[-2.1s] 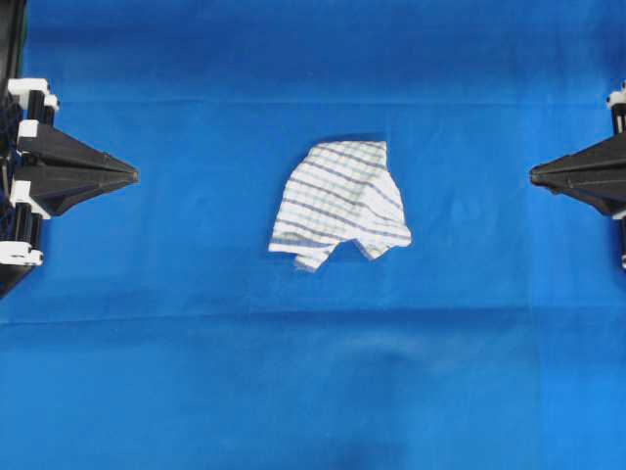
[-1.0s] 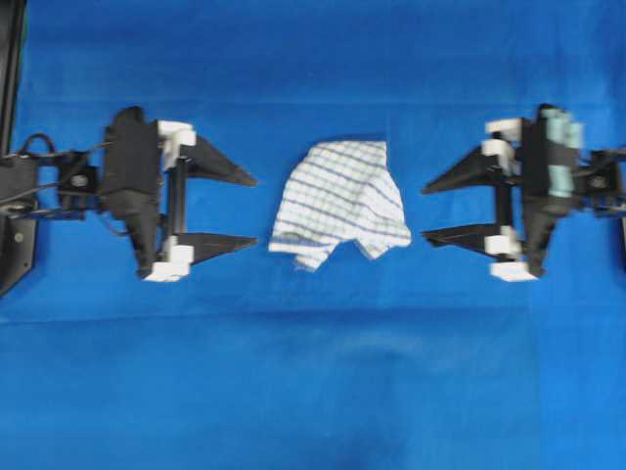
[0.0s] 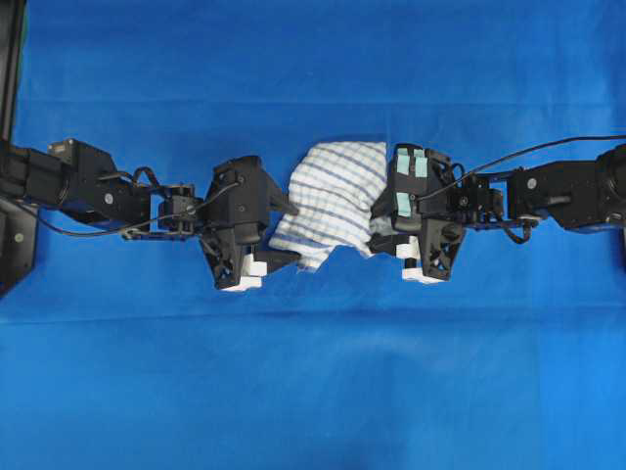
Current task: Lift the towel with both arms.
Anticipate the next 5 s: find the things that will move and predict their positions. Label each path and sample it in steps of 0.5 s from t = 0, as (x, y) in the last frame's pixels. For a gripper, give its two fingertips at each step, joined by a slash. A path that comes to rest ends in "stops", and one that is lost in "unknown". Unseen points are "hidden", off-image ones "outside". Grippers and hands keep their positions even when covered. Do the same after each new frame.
white towel with blue stripes: (338, 202) (335, 196) (314, 173) (294, 150) (288, 145) (305, 193) (309, 210) (309, 211) (309, 211) (310, 204) (310, 195)
robot's left gripper: (301, 209)/(302, 260) (297, 227)/(297, 235) (274, 203)/(273, 212) (226, 161)/(225, 173) (222, 153)/(221, 166) (221, 114)/(215, 202) (248, 166)/(242, 242) (272, 213)/(266, 276) (280, 241)/(273, 296) (279, 246)/(277, 274) (278, 234)/(278, 241)
robot's right gripper: (370, 251)/(373, 200) (374, 232)/(375, 210) (368, 198)/(371, 171) (374, 148)/(377, 114) (371, 133)/(373, 97) (359, 161)/(367, 72) (372, 199)/(378, 125) (356, 255)/(361, 195) (348, 268)/(353, 213) (346, 250)/(349, 221) (349, 242)/(351, 222)

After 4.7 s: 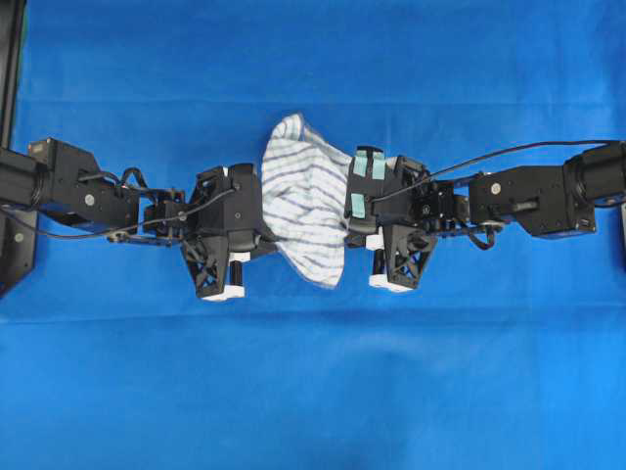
white towel with blue stripes: (310, 199) (310, 193) (324, 168) (331, 145) (329, 136) (339, 156) (357, 193) (357, 193) (357, 193) (356, 192) (352, 190)
robot's left gripper: (278, 242)/(278, 248) (277, 228)/(277, 235) (262, 188)/(262, 197) (233, 131)/(232, 142) (223, 125)/(222, 138) (226, 92)/(216, 197) (259, 133)/(254, 222) (300, 178)/(297, 251) (306, 200)/(305, 261) (300, 214)/(300, 261) (292, 230)/(292, 235)
robot's right gripper: (348, 245)/(350, 226) (346, 232)/(348, 210) (371, 183)/(373, 155) (388, 121)/(390, 86) (390, 114)/(393, 78) (386, 140)/(396, 38) (393, 172)/(404, 86) (396, 222)/(405, 154) (383, 241)/(391, 183) (380, 247)/(388, 194) (383, 223)/(386, 204)

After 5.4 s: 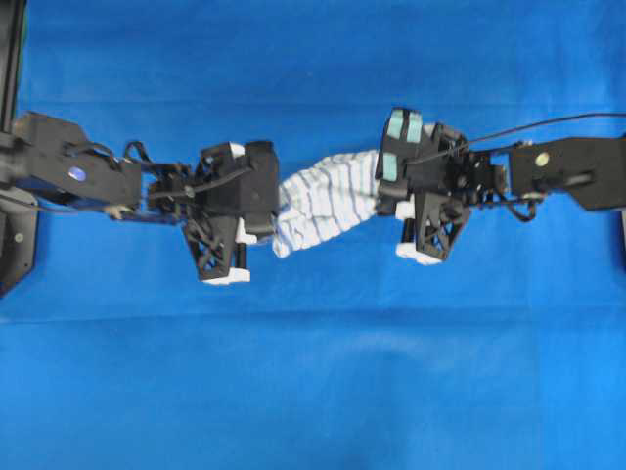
white towel with blue stripes: (348, 192) (326, 165) (307, 110) (300, 84) (296, 94) (324, 160) (344, 206) (344, 206) (344, 206) stops
robot's left gripper: (286, 224)/(286, 230) (256, 188)/(255, 196) (199, 129)/(199, 138) (182, 106)/(181, 117) (184, 81)/(181, 136) (188, 57)/(184, 163) (261, 136)/(258, 220) (310, 198)/(307, 267) (326, 237)/(322, 297) (327, 247)/(324, 295) (323, 263)/(323, 271)
robot's right gripper: (376, 215)/(380, 195) (371, 165)/(376, 140) (377, 88)/(384, 56) (385, 61)/(392, 25) (385, 62)/(392, 25) (380, 100)/(398, 5) (388, 174)/(402, 98) (400, 225)/(408, 163) (387, 251)/(393, 196) (385, 256)/(390, 204) (385, 240)/(387, 217)

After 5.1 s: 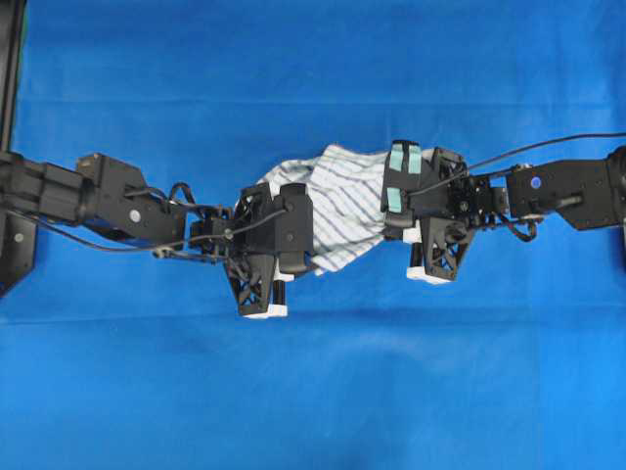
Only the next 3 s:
white towel with blue stripes: (341, 201) (338, 204) (310, 170) (293, 136) (290, 122) (299, 138) (316, 169)
robot's left gripper: (324, 261)/(324, 269) (304, 241)/(303, 250) (257, 187)/(257, 198) (219, 145)/(218, 158) (198, 121)/(197, 135) (200, 90)/(194, 166) (183, 74)/(174, 181)
robot's right gripper: (383, 239)/(386, 216) (368, 209)/(371, 183) (357, 162)/(362, 131) (347, 117)/(353, 80) (356, 103)/(362, 62) (354, 123)/(365, 43) (353, 131)/(367, 34)

